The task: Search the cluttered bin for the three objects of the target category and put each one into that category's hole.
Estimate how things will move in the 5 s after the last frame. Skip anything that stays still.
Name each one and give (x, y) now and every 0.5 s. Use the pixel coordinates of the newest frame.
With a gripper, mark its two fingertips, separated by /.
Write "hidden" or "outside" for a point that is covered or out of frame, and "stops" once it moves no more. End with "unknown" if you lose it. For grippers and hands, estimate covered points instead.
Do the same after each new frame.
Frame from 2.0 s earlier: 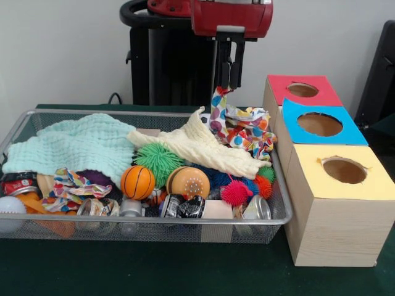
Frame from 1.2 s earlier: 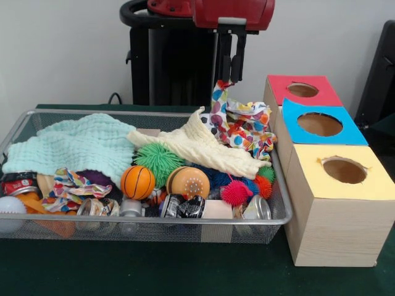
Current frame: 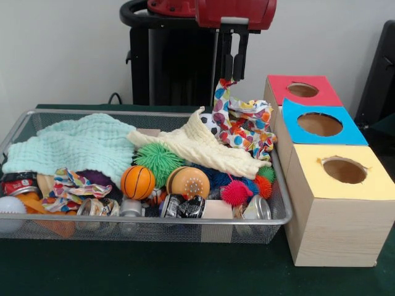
crumpled polka-dot paper: (239, 112) (239, 111) (239, 109) (238, 108) (233, 107) (219, 105) (200, 102) (182, 103) (166, 102) (175, 101) (198, 101)
gripper: (228, 78)/(228, 78) (228, 77)/(228, 77) (228, 75)/(228, 75) (228, 75)/(228, 75) (223, 74)/(223, 74) (206, 70)/(206, 70) (190, 68)/(190, 68) (168, 69)/(168, 69) (149, 67)/(149, 67) (160, 67)/(160, 67) (188, 69)/(188, 69)

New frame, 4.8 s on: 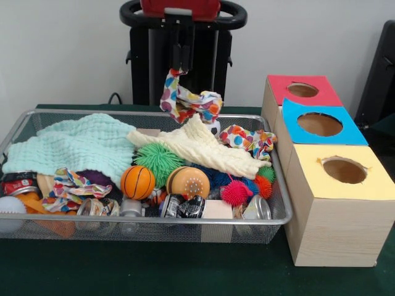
crumpled polka-dot paper: (189, 101) (211, 101) (231, 101) (255, 99) (270, 97) (266, 97) (262, 95) (264, 91) (274, 79) (285, 75) (287, 74)
gripper: (176, 68)/(176, 68) (203, 69)/(203, 69) (220, 69)/(220, 69) (246, 68)/(246, 68) (263, 65)/(263, 65) (259, 66)/(259, 66) (253, 64)/(253, 64) (254, 60)/(254, 60) (263, 45)/(263, 45) (275, 40)/(275, 40) (280, 39)/(280, 39)

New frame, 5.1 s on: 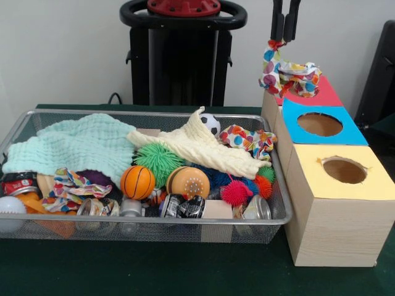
crumpled polka-dot paper: (287, 74) (284, 82) (298, 98) (312, 102) (317, 95) (327, 107) (328, 120) (323, 126) (325, 127) (333, 128) (341, 131)
gripper: (278, 39)/(278, 39) (278, 54)/(278, 54) (297, 73)/(297, 73) (307, 67)/(307, 67) (312, 61)/(312, 61) (322, 78)/(322, 78) (322, 91)/(322, 91) (318, 98)/(318, 98) (321, 97)/(321, 97) (330, 94)/(330, 94) (337, 103)/(337, 103)

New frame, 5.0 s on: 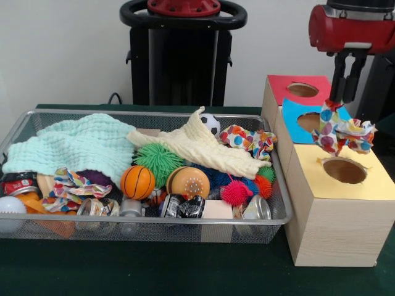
crumpled polka-dot paper: (341, 131) (342, 141) (335, 142) (331, 142) (333, 143) (338, 145) (344, 155) stops
gripper: (337, 102)/(337, 102) (338, 113)/(338, 113) (330, 115)/(330, 115) (326, 114)/(326, 114) (329, 115)/(329, 115) (335, 117)/(335, 117) (341, 117)/(340, 117) (357, 117)/(330, 117) (360, 117)/(333, 117) (348, 118)/(348, 118) (346, 117)/(346, 117)

